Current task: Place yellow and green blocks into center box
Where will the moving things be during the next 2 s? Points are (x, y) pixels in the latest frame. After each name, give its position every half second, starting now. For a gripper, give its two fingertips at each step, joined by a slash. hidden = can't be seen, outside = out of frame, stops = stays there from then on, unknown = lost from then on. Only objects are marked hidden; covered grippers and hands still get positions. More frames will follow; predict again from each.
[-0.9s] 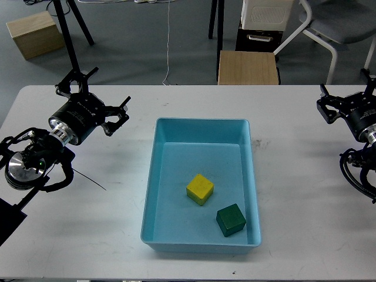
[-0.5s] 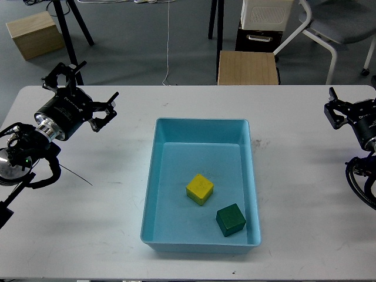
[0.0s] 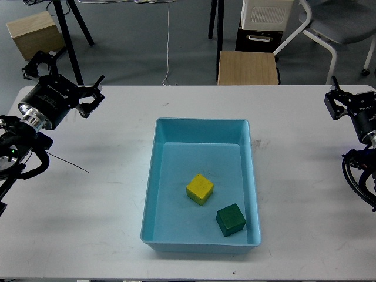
left gripper: (66, 48)/(103, 76) (74, 60)/(111, 83) (82, 71)/(119, 90) (86, 79)/(123, 95) (86, 79)/(123, 95)
right gripper: (334, 77)/(375, 72) (335, 83)/(375, 80) (336, 88)/(375, 88) (336, 97)/(375, 98) (335, 101)/(375, 102)

